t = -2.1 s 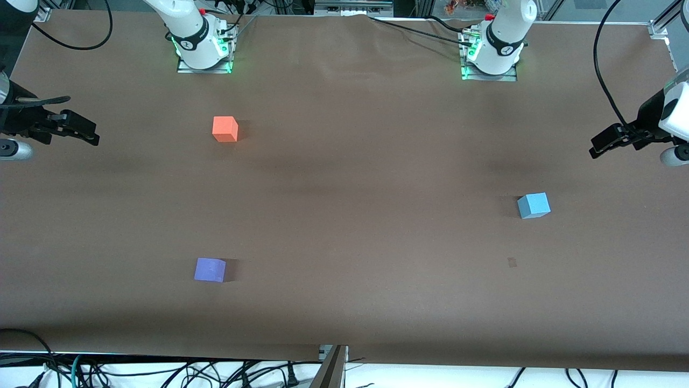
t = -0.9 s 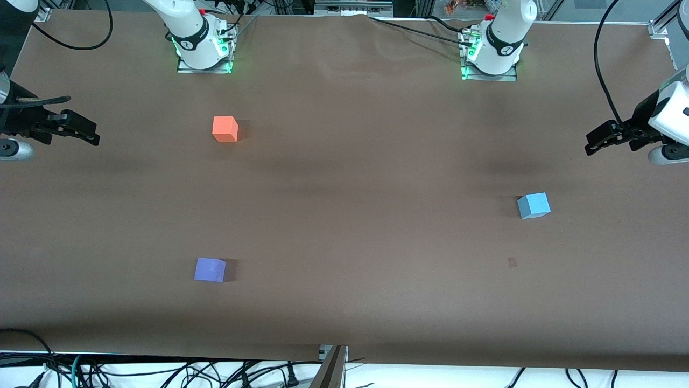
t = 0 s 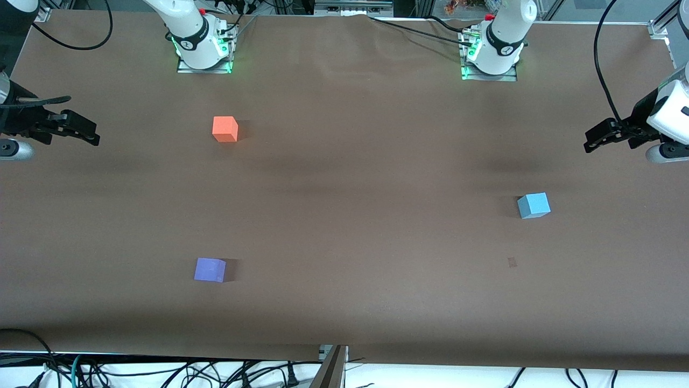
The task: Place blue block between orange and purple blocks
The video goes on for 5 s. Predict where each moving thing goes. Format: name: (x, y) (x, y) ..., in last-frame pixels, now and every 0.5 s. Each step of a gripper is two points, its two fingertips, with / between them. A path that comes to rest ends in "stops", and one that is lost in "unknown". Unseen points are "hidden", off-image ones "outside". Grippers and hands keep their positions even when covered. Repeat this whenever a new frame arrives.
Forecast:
light blue block: (534, 205) (534, 205) (534, 205) (534, 205) (533, 205) (529, 206) (511, 211) (497, 213) hidden hidden hidden
robot's left gripper: (587, 148)/(628, 144) (587, 148)/(627, 144) (554, 174)/(589, 171) (527, 201)/(556, 197) (521, 212)/(548, 208) (520, 211)/(540, 208) (518, 207)/(534, 205) (470, 217)/(487, 219) (364, 201)/(381, 201) (327, 199)/(344, 197) (329, 208)/(356, 203)

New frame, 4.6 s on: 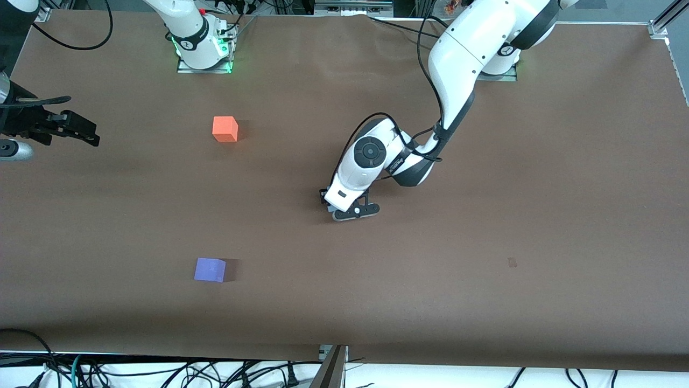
light blue block: hidden hidden (338, 202) (338, 202) (338, 202) (338, 202) (338, 202) (338, 202) (338, 202) (337, 206) (293, 215)
robot's left gripper: (328, 201)/(346, 198) (330, 208)/(357, 204) (376, 219)/(406, 212) (458, 186)/(493, 182) (528, 144)/(567, 142) (552, 147)/(594, 147) (557, 154)/(599, 154) (564, 155)/(606, 155) (562, 156)/(603, 155) (566, 150)/(608, 149) (565, 149)/(608, 149)
robot's right gripper: (52, 141)/(96, 142) (57, 148)/(100, 149) (82, 157)/(124, 156) (125, 168)/(164, 163) (229, 179)/(264, 171) (299, 194)/(330, 184) (313, 201)/(341, 190) (323, 204)/(350, 193) (323, 204)/(350, 193) (331, 206)/(347, 199) (288, 217)/(305, 213)

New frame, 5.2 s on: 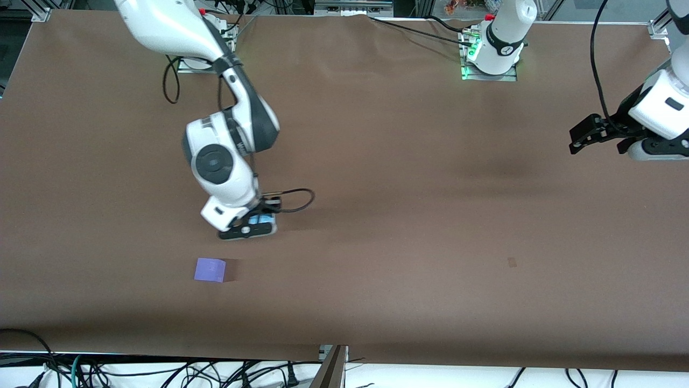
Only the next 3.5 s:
light blue block: (261, 219) (226, 203) (215, 198) stops
robot's right gripper: (253, 217)/(270, 215) (213, 201)/(230, 200) (203, 197)/(220, 196) (202, 197)/(221, 196) (168, 199)/(201, 196) (107, 184)/(147, 179) (93, 165)/(137, 158) (33, 127)/(82, 122)

